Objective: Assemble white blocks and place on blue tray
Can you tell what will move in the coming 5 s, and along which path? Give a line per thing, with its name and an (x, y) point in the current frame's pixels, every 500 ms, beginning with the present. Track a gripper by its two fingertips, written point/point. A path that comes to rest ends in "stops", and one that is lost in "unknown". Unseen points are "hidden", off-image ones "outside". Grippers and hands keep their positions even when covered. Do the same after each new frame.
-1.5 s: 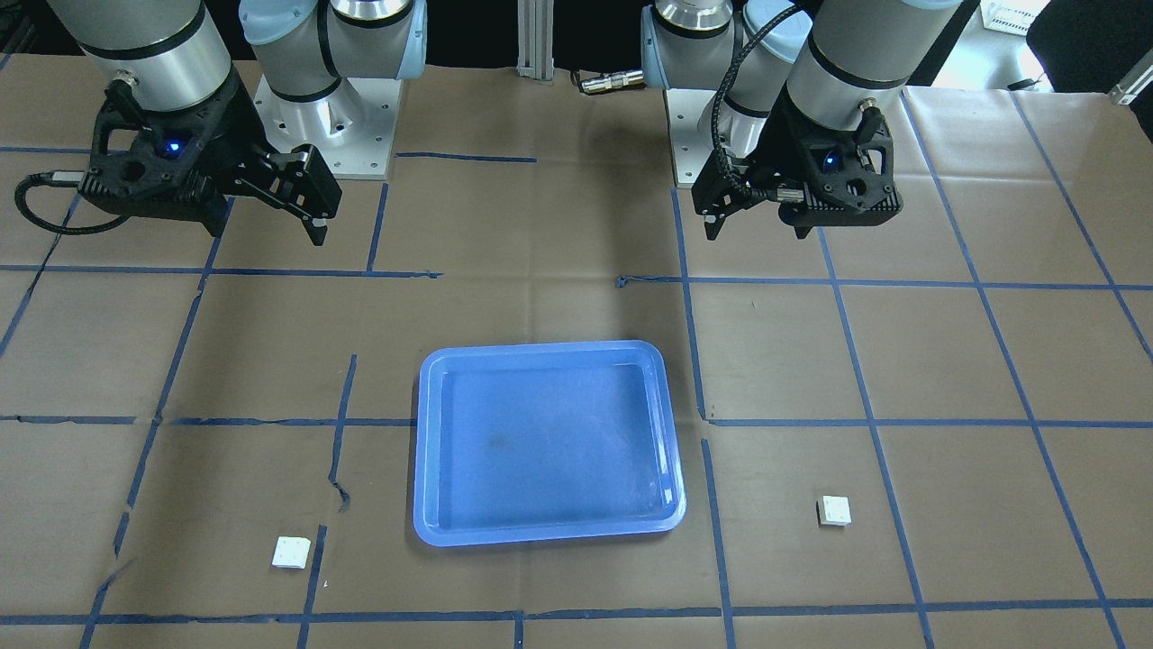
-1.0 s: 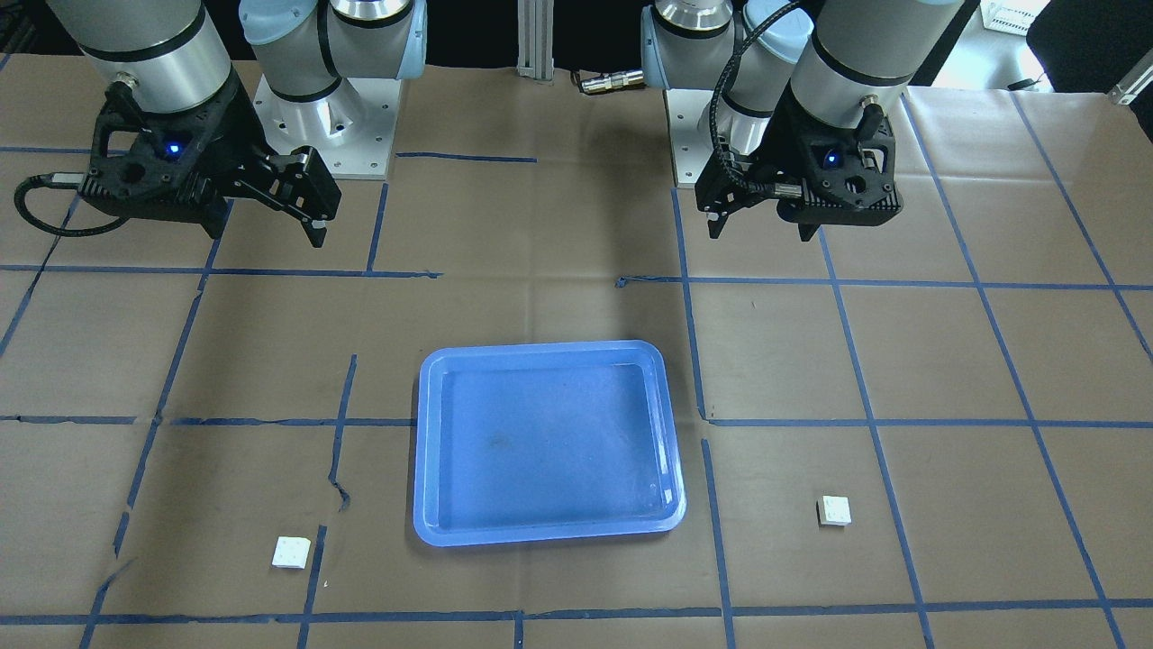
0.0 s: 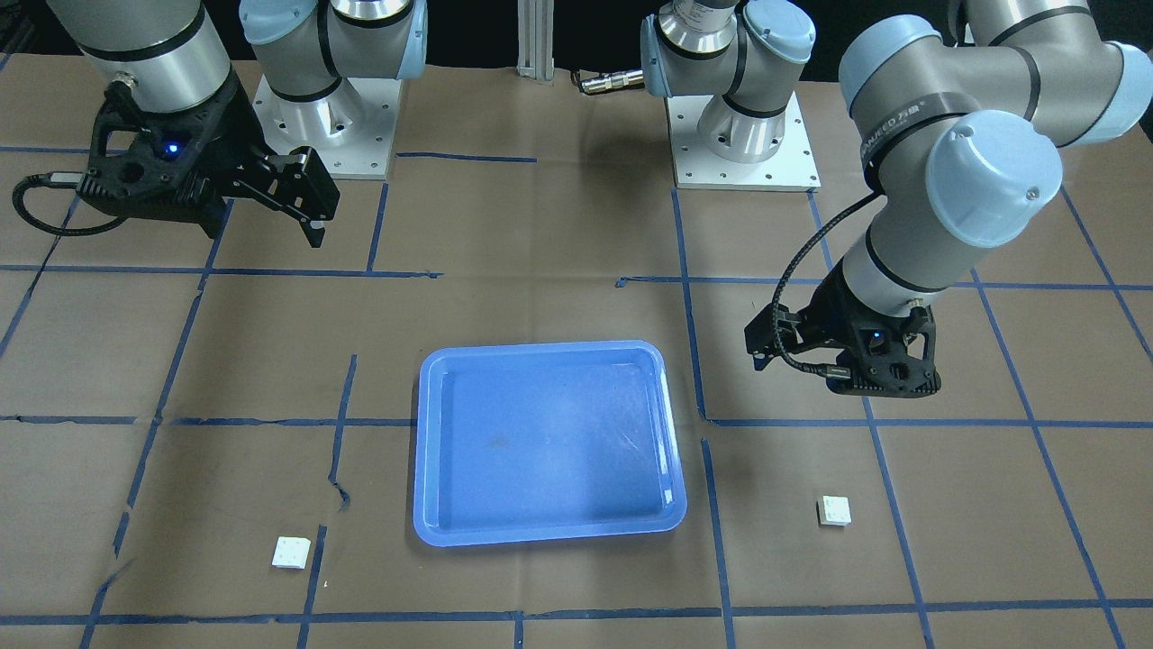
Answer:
small white block: (834, 510) (834, 510) (834, 510) (834, 512) (834, 514) (789, 502) (740, 489) (684, 473) (600, 440) (553, 422) (553, 423)
robot's left gripper: (836, 367)/(760, 362) (869, 443)/(799, 440) (868, 496)/(801, 491) (870, 510)/(803, 502) (851, 512)/(813, 507) (842, 511)/(816, 506) (793, 509)/(770, 491) (686, 487)/(673, 464) (574, 447)/(569, 424) (555, 431)/(552, 408) (554, 434)/(550, 411)
robot's right gripper: (317, 242)/(224, 234) (319, 240)/(225, 238) (316, 230)/(220, 253) (302, 221)/(228, 278) (258, 257)/(225, 334) (195, 355)/(163, 442) (192, 469)/(163, 566) (220, 504)/(199, 596) (263, 502)/(249, 584) (278, 501)/(267, 577) (288, 497)/(278, 570)

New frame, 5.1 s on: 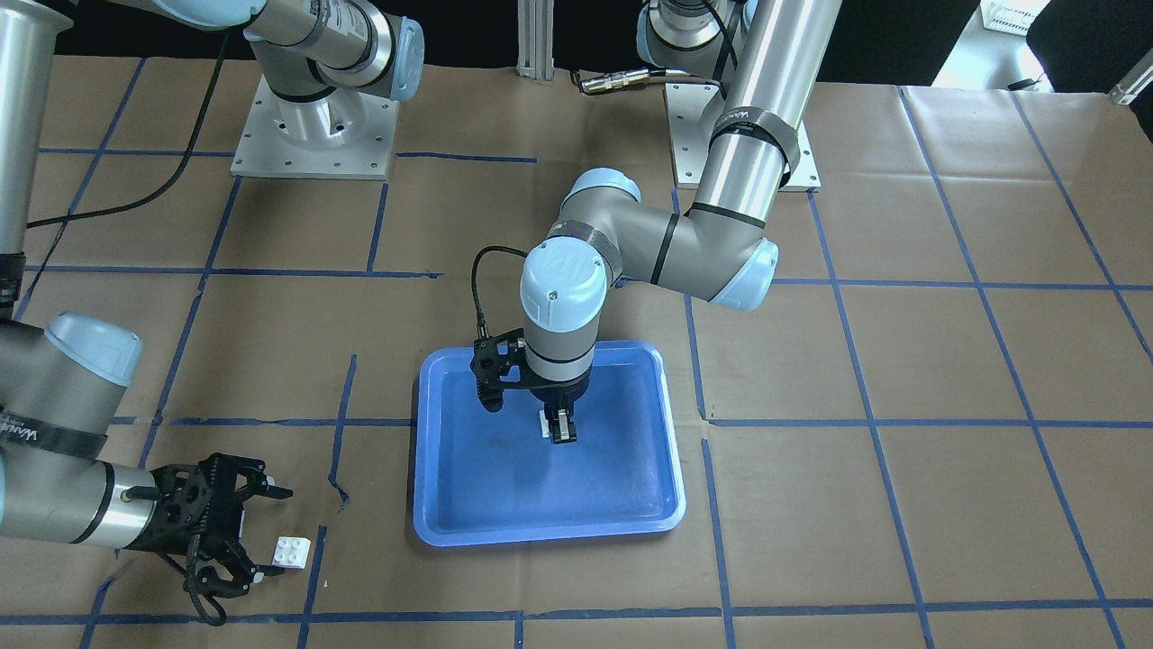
small white block: (290, 552) (291, 546) (292, 541) (280, 535) (283, 521) (359, 484) (435, 446) (487, 425) (512, 420) (519, 424) (523, 425)
robot's left gripper: (554, 434)/(550, 411) (556, 443)/(549, 400) (577, 421)/(563, 364) (636, 339)/(604, 277) (678, 288)/(625, 234) (745, 233)/(665, 201) (774, 211)/(687, 201) (796, 205)/(708, 204) (800, 206)/(711, 205) (813, 213)/(723, 212) (816, 216)/(727, 215)
robot's right gripper: (289, 498)/(280, 569) (291, 513)/(285, 561) (290, 526)/(286, 554) (276, 530)/(271, 559) (271, 505)/(264, 535) (354, 438)/(353, 466) (440, 417)/(440, 443) (488, 412)/(487, 436) (510, 410)/(510, 432) (517, 410)/(518, 433) (520, 416)/(519, 439)

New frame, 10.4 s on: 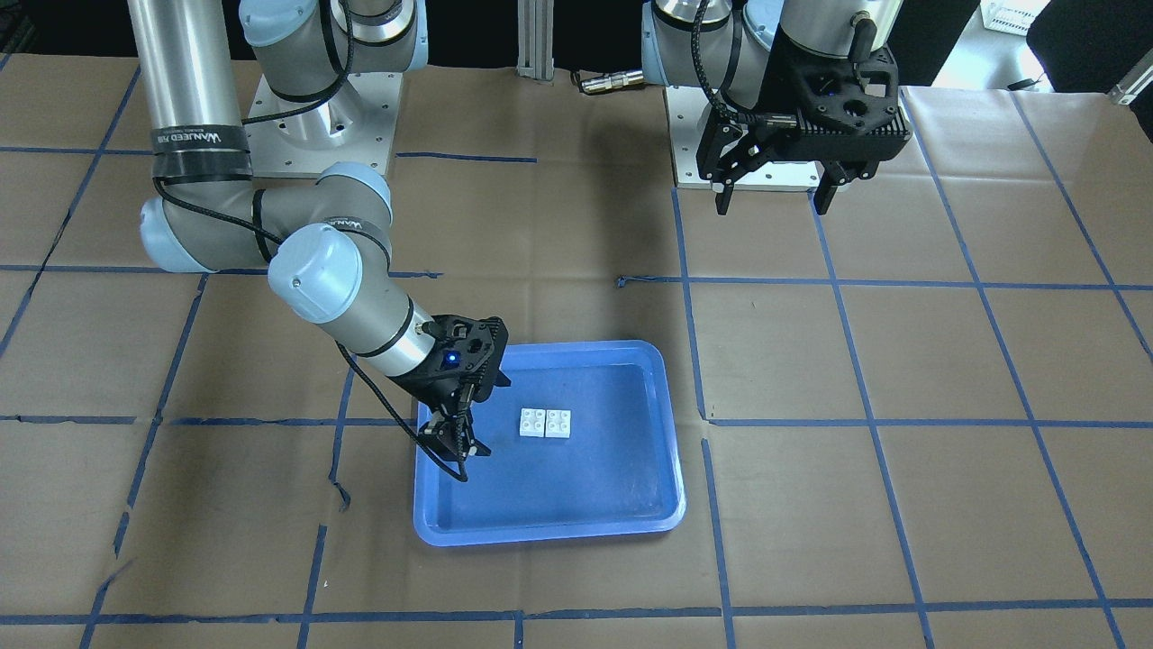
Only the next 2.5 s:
robot's right gripper: (505, 387)/(487, 450) (443, 379)/(399, 438) (359, 356)/(283, 388) (336, 307)/(249, 316) (323, 248)/(232, 250) (321, 238)/(229, 238)

